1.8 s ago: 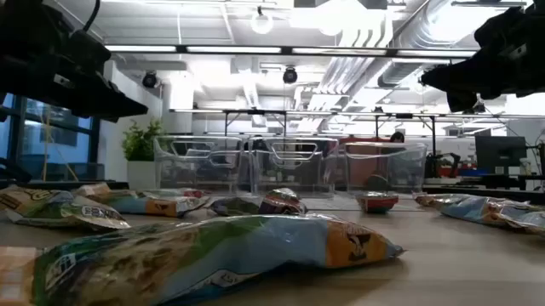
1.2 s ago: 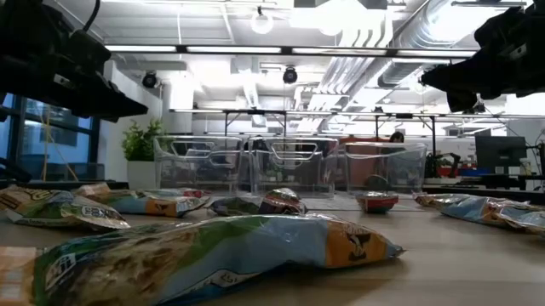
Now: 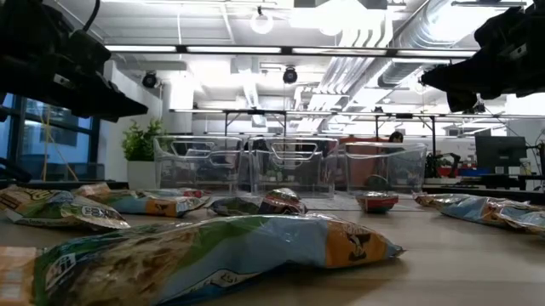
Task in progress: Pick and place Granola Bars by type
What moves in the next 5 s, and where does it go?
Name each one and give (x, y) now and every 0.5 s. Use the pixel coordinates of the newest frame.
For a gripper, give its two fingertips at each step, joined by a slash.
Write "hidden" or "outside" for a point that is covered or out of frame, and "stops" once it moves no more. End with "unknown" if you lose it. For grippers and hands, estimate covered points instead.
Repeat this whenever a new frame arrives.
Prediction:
robot's left gripper: (146, 113)/(146, 113) (146, 107)/(146, 107) (152, 85)/(152, 85) (156, 86)/(156, 86) (156, 30)/(156, 30) (146, 47)/(146, 44) (142, 62)/(142, 58) (138, 69)/(139, 65) stops
robot's right gripper: (423, 78)/(423, 78) (423, 78)/(423, 78) (423, 77)/(423, 77) (421, 52)/(421, 52) outside (422, 10)/(422, 10) (529, 58)/(529, 58) outside outside outside outside

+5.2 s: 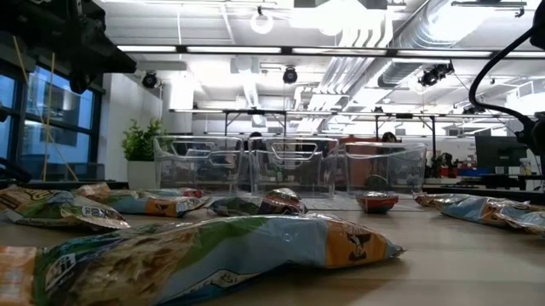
purple granola bar: hidden hidden hidden (475, 106) (414, 86) (366, 79) (377, 125) (386, 173) (385, 187) stops
robot's right gripper: outside outside outside (413, 78)/(419, 84) (363, 33)/(367, 36) (362, 84)/(365, 85) (375, 132)/(379, 132) (378, 164)/(384, 165) (342, 105)/(352, 112) (294, 0)/(304, 21) (249, 33)/(267, 62)

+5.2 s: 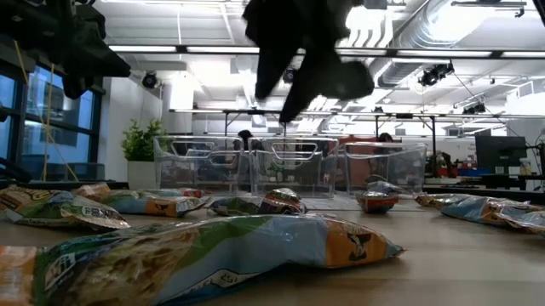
purple granola bar: (249, 207) (249, 207) (249, 207) (247, 207) (246, 207) (248, 205) (246, 165) (290, 101) (351, 92) (372, 130) (371, 173)
robot's left gripper: (130, 76)/(130, 72) (126, 77)/(126, 73) (125, 81)/(125, 75) (125, 84)/(125, 73) (126, 85)/(126, 74) (123, 89)/(123, 79) stops
robot's right gripper: (258, 102)/(278, 120) (241, 151)/(274, 172) (235, 169)/(268, 187) (214, 199)/(253, 221) (220, 210)/(258, 227) (234, 217)/(254, 225) (231, 168)/(243, 176) (270, 86)/(277, 92) (363, 87)/(369, 87) (367, 123)/(373, 123) (364, 128)/(379, 129)

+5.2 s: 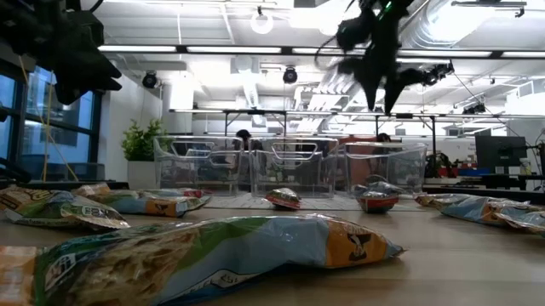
robot's left gripper: (121, 89)/(121, 79) (118, 95)/(119, 86) (89, 95)/(89, 81) (29, 59)/(39, 45) (11, 37)/(18, 30) outside outside outside outside outside outside
robot's right gripper: (375, 110)/(388, 112) (419, 42)/(419, 43) (472, 65)/(472, 65) (473, 91)/(473, 91) (473, 93)/(473, 93) (471, 93)/(471, 93) (469, 92)/(469, 92) (466, 88)/(466, 89) (465, 87)/(465, 87) stops

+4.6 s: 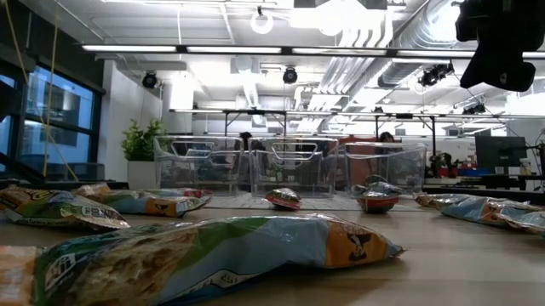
purple granola bar: hidden hidden hidden hidden hidden hidden (118, 70) (240, 54) (331, 91) (357, 127) (367, 143)
robot's left gripper: outside outside outside outside outside outside (44, 112)/(47, 109) (267, 46)/(269, 44) (359, 68)/(360, 66) (361, 122)/(363, 120) (364, 118)/(372, 107)
robot's right gripper: (463, 85)/(463, 85) (463, 86)/(463, 86) (463, 86)/(463, 86) (463, 86)/(463, 86) (464, 87)/(464, 87) (464, 87)/(464, 87) (464, 87)/(464, 87) (457, 83)/(457, 83) (450, 83)/(450, 83) (446, 81)/(446, 81) (444, 80)/(444, 80)

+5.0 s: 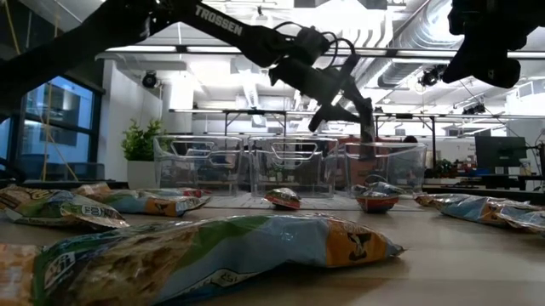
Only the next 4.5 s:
purple granola bar: (367, 143) (378, 164) (387, 180) stops
red granola bar: (170, 196) (170, 196) (170, 196) (170, 196) (170, 196) (170, 196) (170, 196) (170, 196) (169, 188) (165, 158)
red granola bar: (283, 199) (283, 199) (283, 199) (283, 199) (283, 199) (283, 199) (283, 199) (283, 199) (285, 199) (294, 201)
red granola bar: (377, 201) (377, 201) (377, 201) (377, 201) (377, 201) (377, 201) (377, 201) (377, 201) (380, 202) (390, 202)
robot's left gripper: (364, 118)/(372, 107) (366, 99)/(375, 86) (305, 44)/(313, 32) (200, 25)/(209, 17) (139, 144)/(149, 139) (156, 165)/(172, 160) (154, 193)/(170, 196) (149, 202)/(162, 205) (149, 204)/(156, 205) (176, 148)/(183, 142)

